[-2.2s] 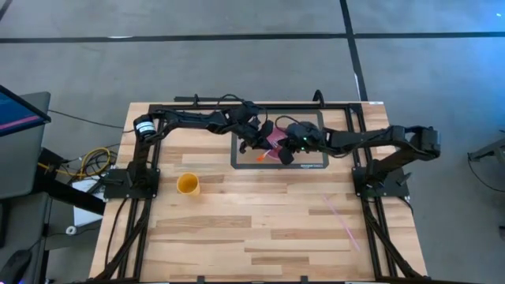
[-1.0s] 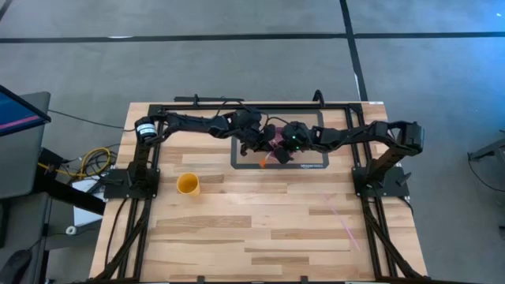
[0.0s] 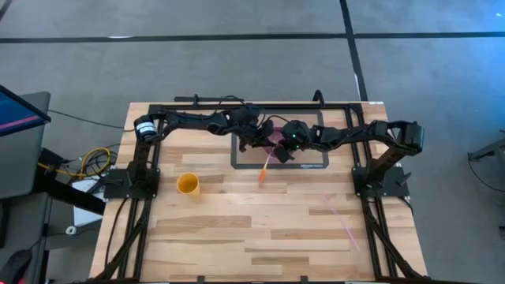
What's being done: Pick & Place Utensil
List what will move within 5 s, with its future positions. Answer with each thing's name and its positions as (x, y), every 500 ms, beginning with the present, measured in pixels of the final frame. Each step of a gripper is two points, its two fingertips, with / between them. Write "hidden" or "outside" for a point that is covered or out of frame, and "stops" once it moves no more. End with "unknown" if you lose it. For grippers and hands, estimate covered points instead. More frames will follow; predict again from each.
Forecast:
fork with orange handle: (267, 163) (250, 186) (245, 194) (245, 194) (245, 194) (245, 192) (245, 192) (248, 192) (245, 188) (249, 177) (252, 167)
robot's left gripper: (271, 145)/(271, 145) (270, 146)/(270, 146) (272, 144)/(272, 144) (261, 179)/(261, 179) (243, 188)/(247, 193) (244, 191)/(247, 196) (244, 194)/(247, 198) (245, 196)/(246, 197) (257, 186)/(257, 186) (260, 156)/(260, 156) (258, 153)/(258, 153)
robot's right gripper: (280, 141)/(280, 141) (279, 141)/(279, 141) (280, 142)/(280, 142) (280, 141)/(280, 141) (280, 142)/(280, 142) (280, 141)/(280, 141) (280, 141)/(280, 141) (280, 141)/(280, 141) (291, 137)/(291, 137) (291, 144)/(291, 144) (291, 143)/(291, 143)

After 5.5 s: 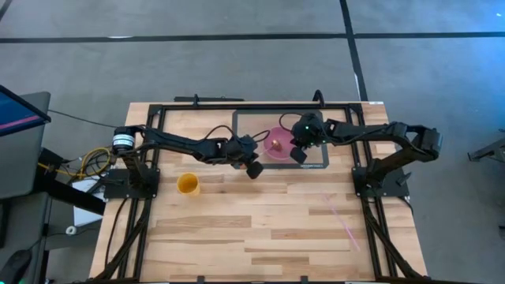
fork with orange handle: (256, 157) (258, 147) (263, 144) (269, 150) (271, 147) (271, 147) (271, 147) (272, 147) stops
robot's left gripper: (258, 156)/(258, 156) (261, 149)/(261, 149) (261, 148)/(261, 148) (267, 149)/(267, 149) (267, 147)/(268, 147) (267, 148)/(268, 147) (268, 148)/(268, 148) (268, 149)/(269, 148) (271, 150)/(272, 150) stops
robot's right gripper: (291, 142)/(291, 142) (289, 142)/(289, 142) (289, 141)/(289, 141) (283, 141)/(283, 141) (277, 143)/(277, 143) (273, 147)/(274, 141) (266, 154)/(267, 145) (264, 158)/(264, 148) (261, 158)/(261, 149) (261, 150)/(261, 148) (262, 148)/(262, 147)

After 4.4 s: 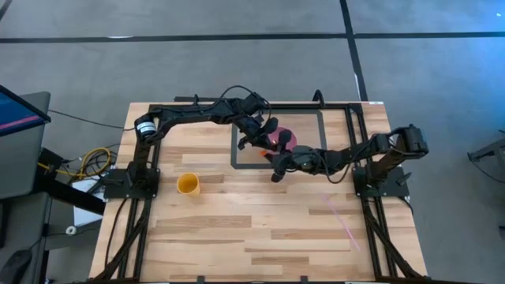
fork with orange handle: (275, 148) (275, 146) (276, 145) (279, 141) (282, 136) (284, 133) (283, 133) (278, 131) stops
robot's left gripper: (272, 150)/(272, 149) (272, 149)/(273, 148) (273, 142)/(274, 142) (270, 124)/(270, 124) (270, 136)/(270, 136) (266, 146)/(267, 147) (257, 158)/(257, 158) (258, 156)/(258, 157) (270, 157)/(270, 157) (272, 156)/(272, 156) (255, 175)/(255, 176)
robot's right gripper: (261, 151)/(261, 146) (261, 149)/(261, 149) (262, 145)/(262, 145) (266, 128)/(266, 128) (274, 118)/(274, 118) (276, 119)/(276, 118) (277, 121)/(277, 120) (276, 125)/(280, 122) (277, 128)/(281, 124) stops

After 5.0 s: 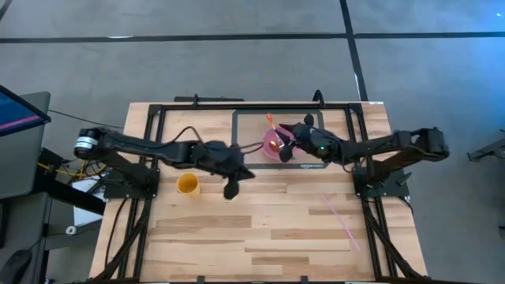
yellow cup: (188, 185) (188, 185) (188, 185) (188, 185) hidden hidden hidden hidden hidden (227, 170) (238, 140)
robot's left gripper: (255, 175)/(255, 176) (244, 189)/(244, 194) (231, 181)/(232, 187) (208, 188)/(210, 193) (194, 183)/(197, 187) (193, 185)/(195, 189) (196, 187)/(199, 191) (192, 188)/(194, 192) (205, 191)/(206, 192) (228, 173)/(228, 173) (248, 145)/(248, 146)
robot's right gripper: (275, 131)/(279, 126) (277, 158)/(278, 152) (287, 170)/(287, 164) (286, 166)/(287, 160) stops

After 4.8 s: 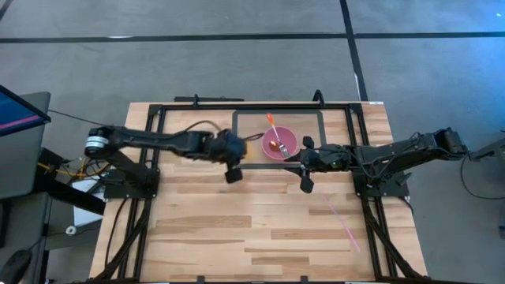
yellow cup: (236, 150) (240, 125) (242, 125) (245, 124) (248, 123) stops
robot's left gripper: (243, 158)/(243, 158) (244, 131)/(244, 131) (246, 128)/(247, 129) (246, 127)/(246, 129) (249, 123)/(250, 127) (252, 118)/(254, 122) (251, 153)/(252, 158) (247, 173)/(247, 178) stops
robot's right gripper: (284, 168)/(284, 161) (284, 166)/(284, 159) (284, 165)/(285, 158) (285, 165)/(285, 158) (285, 165)/(286, 158) (285, 165)/(285, 158) (289, 176)/(290, 170) (313, 193)/(315, 188) (324, 198)/(328, 194) (324, 202)/(327, 197) (323, 204)/(323, 203)

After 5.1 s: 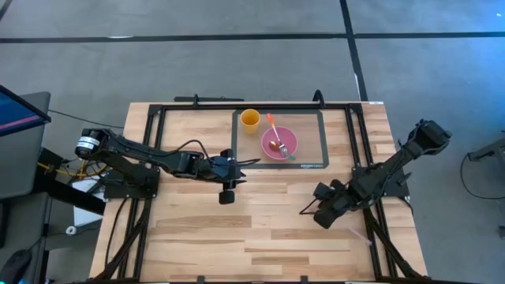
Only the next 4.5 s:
pink straw: (346, 224) (310, 180) (285, 140) (269, 112) (253, 102) (252, 105) (253, 109) (252, 110) (250, 107) (247, 103)
robot's right gripper: (319, 206)/(319, 206) (291, 196)/(291, 195) (293, 126)/(293, 126) (268, 95)/(268, 95) (253, 91)/(253, 91) (253, 94)/(253, 94) (250, 100)/(253, 97) (247, 106)/(252, 101) (244, 112)/(251, 103) (248, 118)/(255, 108)

